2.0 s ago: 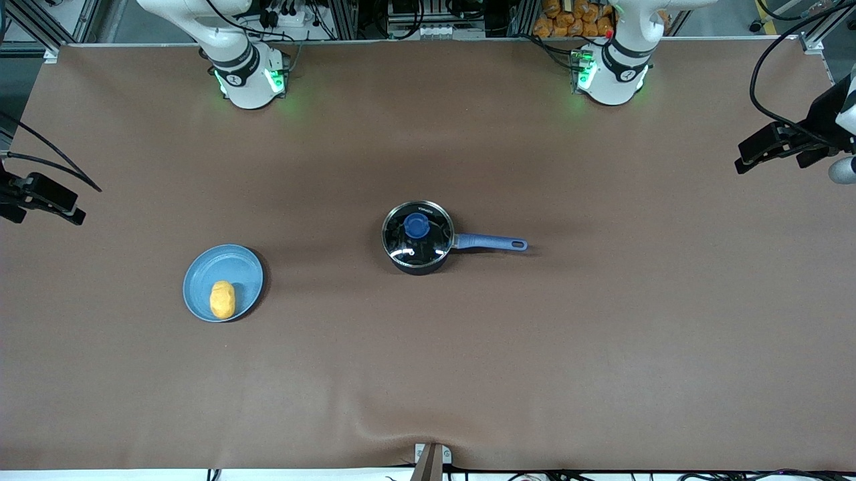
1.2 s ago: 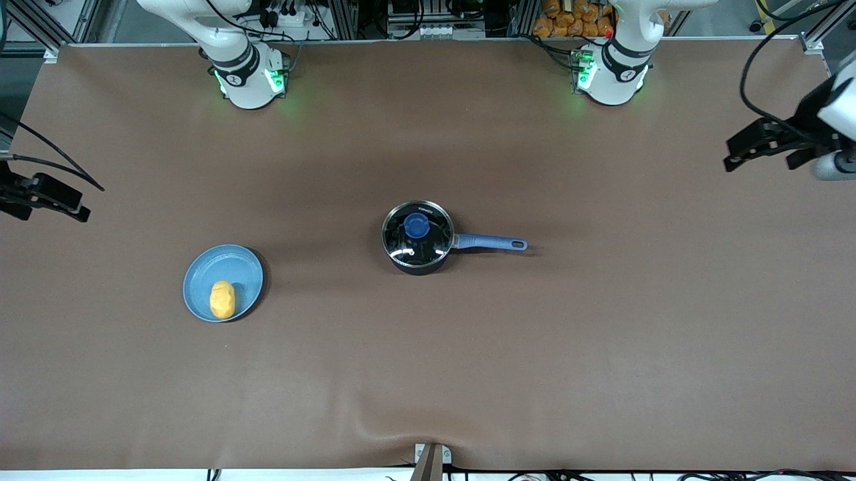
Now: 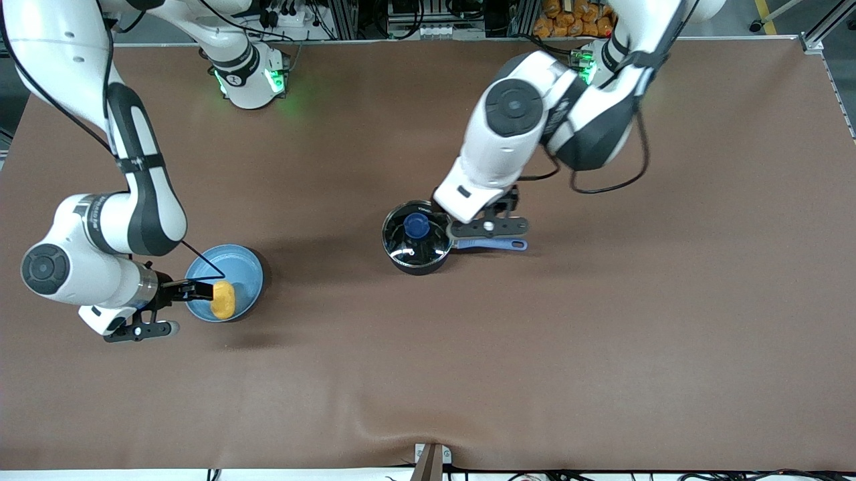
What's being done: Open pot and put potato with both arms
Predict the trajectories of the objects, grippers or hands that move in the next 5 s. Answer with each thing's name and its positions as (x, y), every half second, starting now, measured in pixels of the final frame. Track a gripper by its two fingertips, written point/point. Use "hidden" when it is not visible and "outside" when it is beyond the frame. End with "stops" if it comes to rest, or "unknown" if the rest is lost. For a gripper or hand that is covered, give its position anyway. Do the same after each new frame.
yellow potato: (223, 299) (223, 299) (223, 299) (223, 299) (223, 299) (218, 299) (234, 293) (291, 277) (371, 256) (413, 246) (422, 244)
glass lid with blue knob: (417, 234) (417, 234) (417, 234) (417, 234) (417, 234) (416, 235) (480, 240) (548, 243) (591, 245) (607, 252) (616, 257)
robot's left gripper: (445, 216)/(489, 214) (407, 219)/(446, 214) (396, 225)/(432, 218) (399, 230)/(434, 221) (401, 228)/(430, 220) (402, 229)/(426, 223) (454, 236)/(481, 228) (565, 230)/(594, 224) (599, 239)/(625, 236) (593, 246)/(616, 246) (616, 251)/(639, 251)
robot's right gripper: (170, 301)/(209, 296) (188, 303)/(223, 300) (201, 301)/(233, 300) (205, 298)/(237, 297) (213, 299)/(234, 298) (210, 297)/(231, 296) (210, 292)/(232, 291) (287, 277)/(311, 278) (371, 253)/(395, 254) (401, 237)/(424, 237) (409, 242)/(431, 243)

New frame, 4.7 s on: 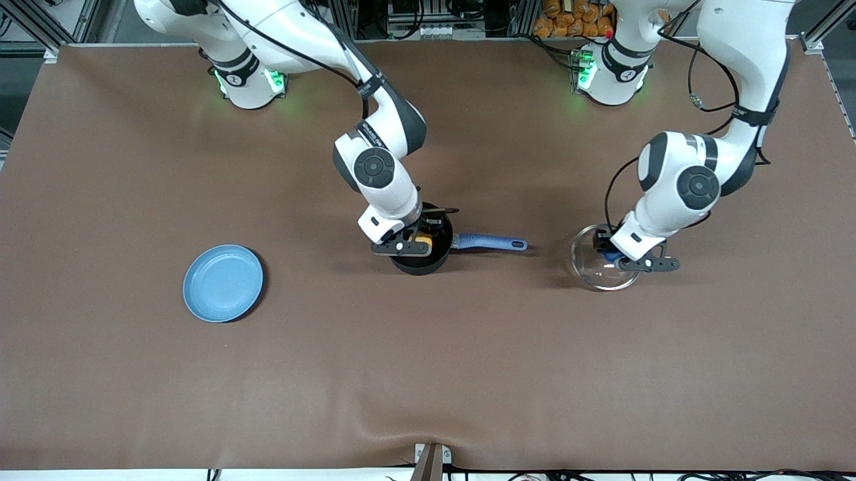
robot's left gripper: (600, 250)/(623, 250) (616, 250)/(639, 250) (613, 252)/(648, 253) (640, 238)/(683, 236) (675, 204)/(728, 201) (693, 193)/(748, 190) (714, 185)/(771, 180) (717, 177)/(775, 172) (725, 169)/(783, 163) (721, 148)/(777, 141) (720, 140)/(776, 133)
robot's right gripper: (409, 237)/(431, 237) (407, 243)/(429, 244) (410, 242)/(432, 243) (404, 242)/(437, 244) (402, 244)/(436, 247) (378, 234)/(416, 239) (286, 250)/(329, 259) (142, 246)/(191, 255) (60, 234)/(112, 241) (37, 230)/(87, 238) (29, 230)/(79, 236)

